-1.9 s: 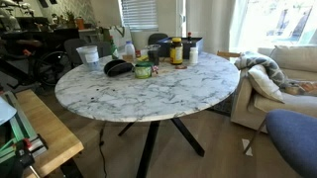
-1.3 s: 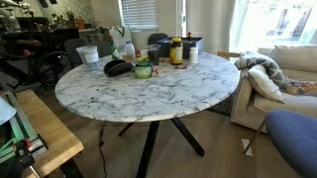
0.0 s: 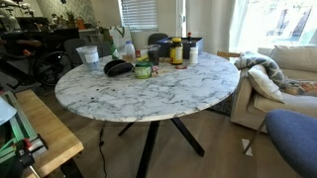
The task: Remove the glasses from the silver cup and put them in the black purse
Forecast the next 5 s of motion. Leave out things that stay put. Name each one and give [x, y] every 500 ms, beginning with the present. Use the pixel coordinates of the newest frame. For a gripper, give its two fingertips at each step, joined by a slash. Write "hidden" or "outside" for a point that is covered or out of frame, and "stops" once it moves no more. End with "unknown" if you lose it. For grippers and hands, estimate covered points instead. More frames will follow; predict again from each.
gripper: outside/[66, 4] [82, 3]/[63, 7] [85, 13]/[66, 15] [84, 28]/[67, 28] [83, 30]/[66, 30] [79, 39]/[62, 40] [79, 40]/[61, 41] [89, 40]/[75, 42] [93, 41]/[84, 43] [93, 41]/[84, 43] [90, 45]/[82, 47]

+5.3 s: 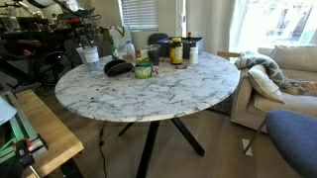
white-framed glasses: [91, 58] [91, 58] [91, 58] [91, 58] [92, 58] [91, 57] [88, 44] [84, 31] [81, 20] [83, 22] [86, 24]
gripper: [93, 47]/[86, 49] [95, 50]/[88, 52] [94, 52]/[86, 53] [93, 54]/[86, 56] [94, 52]/[87, 54] [90, 53]/[89, 53] [91, 48]/[89, 48] [90, 31]/[88, 32] [77, 6]/[75, 6] [68, 10]/[66, 11] [74, 8]/[72, 9]

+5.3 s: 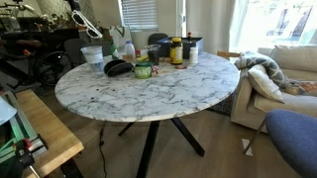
white-framed glasses: [87, 25] [94, 27] [111, 31] [116, 37] [117, 39] [115, 43] [113, 48] [114, 50] [115, 50] [116, 52] [116, 53]
gripper: [78, 11]/[77, 12] [84, 13]/[82, 14] [104, 23]/[103, 24] [107, 29]/[106, 29] [108, 33]/[107, 33] [106, 38]/[105, 38] [104, 41]/[104, 42] [105, 45]/[105, 46] [108, 45]/[107, 46] [107, 48]/[106, 49] [108, 50]/[107, 51]

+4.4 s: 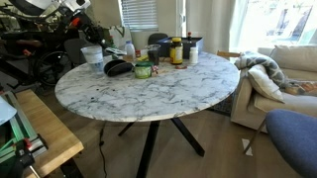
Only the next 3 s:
white-framed glasses: [115, 51] [116, 53] [117, 56] [118, 58] [118, 61] [118, 63] hidden
gripper: [107, 48]/[106, 48] [107, 50]/[106, 51] [109, 52]/[108, 53] [110, 54]/[109, 55] [110, 57]/[109, 58] [112, 57]/[107, 60] [110, 29]/[103, 37]

